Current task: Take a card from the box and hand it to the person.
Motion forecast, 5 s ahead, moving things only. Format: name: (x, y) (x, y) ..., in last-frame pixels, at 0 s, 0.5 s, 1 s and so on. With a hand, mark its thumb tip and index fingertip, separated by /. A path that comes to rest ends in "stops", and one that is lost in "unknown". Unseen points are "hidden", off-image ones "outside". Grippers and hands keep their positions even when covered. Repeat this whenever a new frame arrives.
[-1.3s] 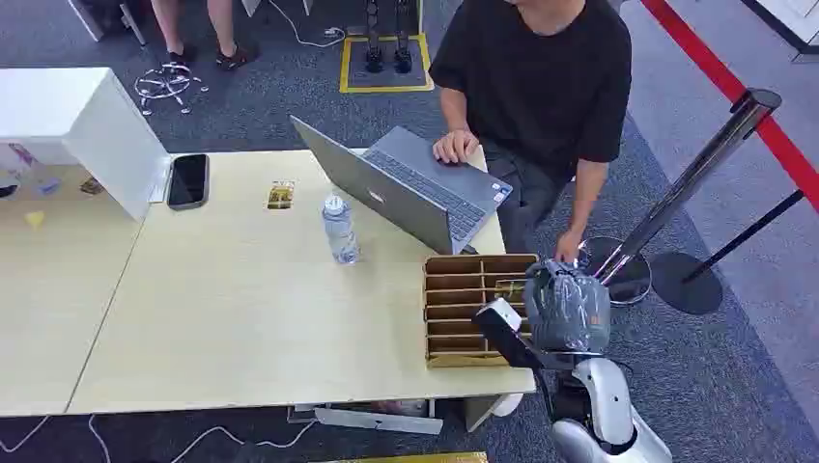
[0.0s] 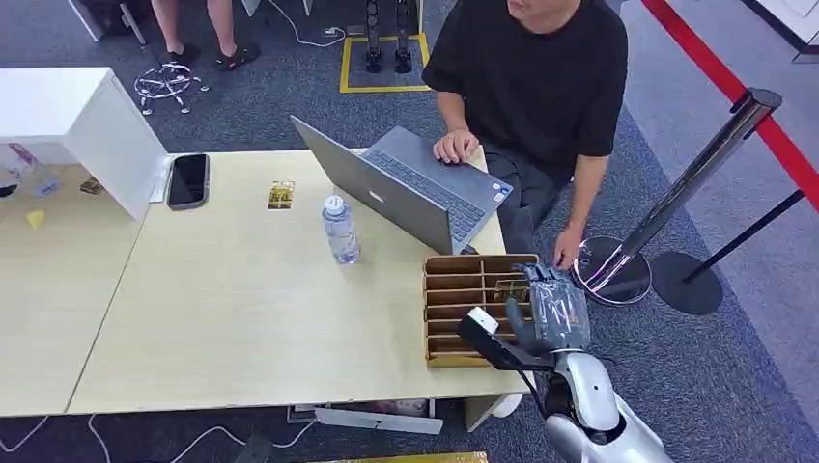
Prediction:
small yellow picture card: (511, 292) (511, 292) (512, 294) (515, 293) (520, 291) (526, 287) (534, 277) (555, 260) (588, 237) (615, 230) (619, 244)
brown wooden compartment box: (482, 311) (482, 311) (483, 310) (485, 309) (487, 309) (491, 305) (499, 297) stops
five-fingered robot hand: (511, 301)/(517, 269) (515, 304)/(521, 278) (517, 303)/(520, 284) (520, 301)/(522, 284) (525, 297)/(525, 283) (530, 291)/(531, 279) (538, 282)/(540, 270) (555, 265)/(561, 255) (586, 247)/(594, 236) (613, 241)/(619, 227) (617, 252)/(622, 239)
human hand on the right: (555, 261)/(562, 270) (561, 196)/(565, 202) (565, 231)/(568, 239) (567, 220)/(570, 229) (569, 193)/(572, 201) (570, 187)/(572, 195) (567, 213)/(569, 221) (563, 220)/(566, 229) (560, 212)/(563, 221) (551, 212)/(555, 219) (533, 225)/(538, 234)

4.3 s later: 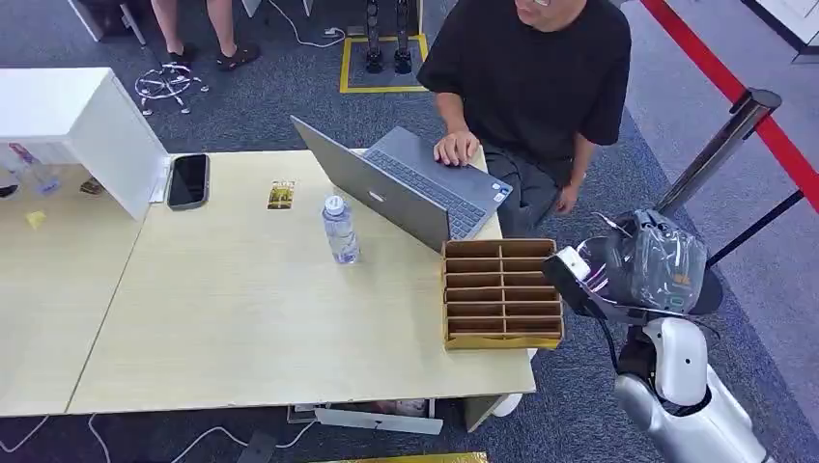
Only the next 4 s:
small yellow picture card: (613, 225) (617, 238) (621, 252) (622, 258) (614, 264) (589, 279) hidden hidden hidden
five-fingered robot hand: (612, 237)/(618, 223) (616, 248)/(621, 234) (620, 259)/(624, 246) (622, 264)/(626, 252) (619, 271)/(628, 249) (604, 292)/(631, 226) (594, 285)/(622, 213) (566, 279)/(607, 206) (549, 275)/(599, 202)
human hand on the right: (558, 206)/(562, 214) (540, 220)/(545, 228) (522, 234)/(528, 243) (577, 257)/(577, 269) (608, 265)/(603, 277) (596, 275)/(603, 283) outside outside outside

